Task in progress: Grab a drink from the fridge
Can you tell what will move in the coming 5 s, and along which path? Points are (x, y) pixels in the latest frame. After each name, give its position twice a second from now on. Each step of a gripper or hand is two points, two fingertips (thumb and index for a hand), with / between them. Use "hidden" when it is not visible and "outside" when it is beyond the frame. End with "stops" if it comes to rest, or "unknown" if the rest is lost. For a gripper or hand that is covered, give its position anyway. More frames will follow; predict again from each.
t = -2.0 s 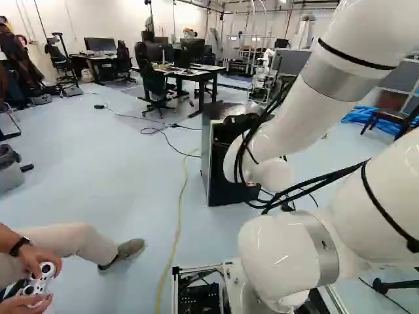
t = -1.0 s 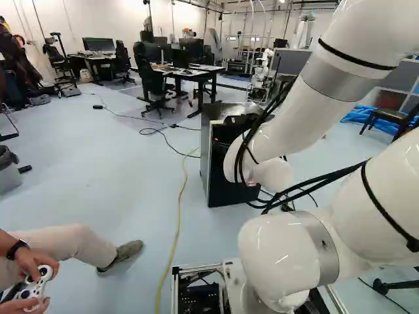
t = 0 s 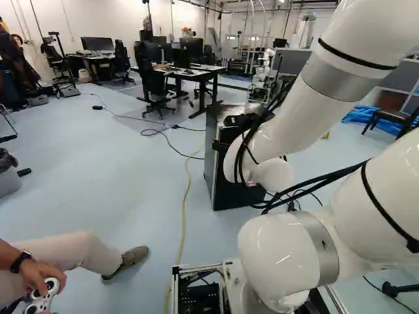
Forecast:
human hand on the left: (44, 294)/(60, 292) (46, 285)/(62, 285) (48, 278)/(62, 280) (48, 277)/(62, 278) (48, 277)/(62, 277) (48, 277)/(62, 277) (47, 278)/(62, 277) (47, 278)/(62, 277) (48, 277)/(64, 279) (46, 279)/(63, 279) (45, 280)/(63, 279)
human hand on the right: (48, 313)/(57, 313) (44, 301)/(57, 306) (45, 295)/(59, 299) stops
robot's right gripper: (217, 141)/(245, 140) (215, 141)/(243, 139) (211, 140)/(240, 140) (206, 139)/(234, 140) (204, 136)/(231, 139) (204, 134)/(230, 138) (206, 134)/(231, 139) (211, 135)/(235, 143) (215, 137)/(237, 146) (211, 134)/(232, 143) (211, 132)/(231, 142)

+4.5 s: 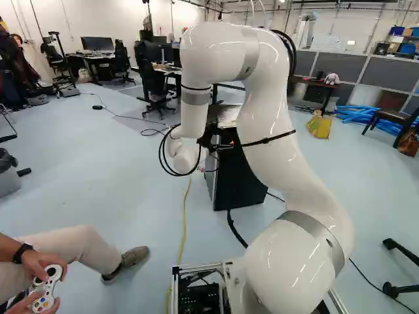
human hand on the left: (46, 279)/(63, 279) (45, 280)/(63, 279) (43, 281)/(62, 279) (43, 282)/(62, 279) (42, 282)/(62, 279) (41, 283)/(62, 279) (39, 283)/(62, 279) stops
robot's right gripper: (211, 134)/(232, 143) (211, 132)/(231, 142) (211, 131)/(231, 141) (212, 131)/(232, 141) (214, 130)/(234, 140) (216, 130)/(235, 140) (218, 130)/(237, 140) stops

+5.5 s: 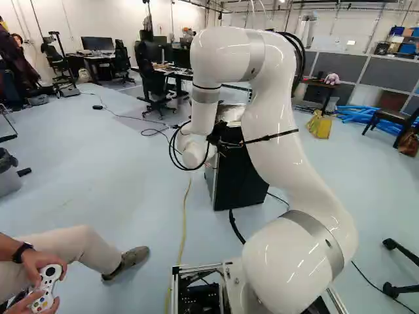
human hand on the left: (37, 285)/(62, 279) (37, 285)/(62, 279) (36, 285)/(62, 279) (37, 283)/(62, 279) (42, 279)/(62, 279) (45, 278)/(62, 279) (44, 279)/(62, 279) (43, 280)/(62, 279) stops

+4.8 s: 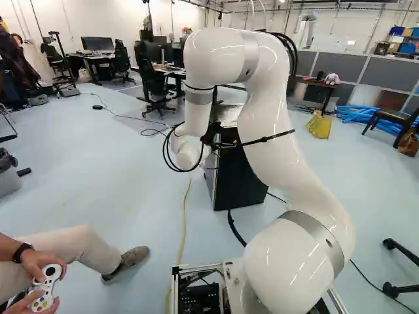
black mini fridge door: (247, 166) (247, 166) (247, 166) (247, 166) (248, 168) (249, 171) (251, 174) (253, 176) (256, 179) (260, 182) (264, 184)
human hand on the left: (42, 280)/(62, 279) (41, 281)/(62, 279) (39, 282)/(62, 279) (37, 284)/(62, 279) (35, 285)/(61, 279) (34, 286)/(61, 279) (33, 287)/(61, 279) (33, 288)/(61, 279) (33, 289)/(61, 279) (35, 286)/(61, 279) (40, 280)/(61, 279)
robot's right gripper: (215, 133)/(235, 142) (216, 132)/(236, 142) (219, 132)/(238, 142) (222, 132)/(241, 143) (224, 134)/(244, 145) (225, 139)/(247, 149) (227, 143)/(251, 153) (234, 148)/(259, 158) (244, 152)/(271, 162) (254, 157)/(283, 168) (251, 163)/(283, 172)

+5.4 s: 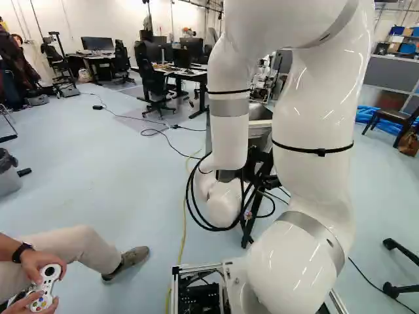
black mini fridge door: (266, 184) (267, 185) (270, 186) (279, 188) (289, 188) (296, 188) (301, 187) (304, 186) (306, 185) stops
robot's right gripper: (251, 162)/(282, 171) (256, 159)/(287, 169) (266, 156)/(296, 169) (281, 156)/(308, 172) (296, 156)/(321, 176) (313, 158)/(334, 181) (325, 157)/(342, 181) (336, 156)/(350, 180) (338, 155)/(352, 179) (326, 150)/(348, 171) (313, 146)/(340, 164)

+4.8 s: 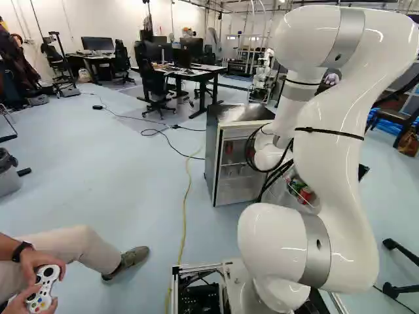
human hand on the left: (32, 284)/(61, 279) (32, 284)/(61, 279) (35, 281)/(61, 278) (40, 280)/(60, 278) (38, 281)/(60, 278) (41, 279)/(60, 278) (43, 278)/(61, 277) (44, 278)/(62, 277) (52, 273)/(69, 272) (64, 265)/(80, 264) (67, 262)/(82, 262)
human hand on the right: (39, 286)/(56, 298) (39, 286)/(56, 298) (38, 285)/(56, 297) (38, 285)/(56, 296) (38, 287)/(56, 296) (39, 286)/(57, 296) (41, 285)/(57, 296) (41, 286)/(59, 296) (50, 285)/(67, 292) (62, 279)/(78, 284) (64, 277)/(81, 282)
robot's right gripper: (318, 148)/(344, 167) (306, 145)/(335, 161) (294, 141)/(323, 154) (277, 138)/(305, 147) (265, 141)/(291, 146) (255, 144)/(279, 148) (250, 152)/(273, 155) (247, 157)/(269, 160) (243, 161)/(264, 163) (243, 164)/(264, 167) (242, 165)/(262, 167)

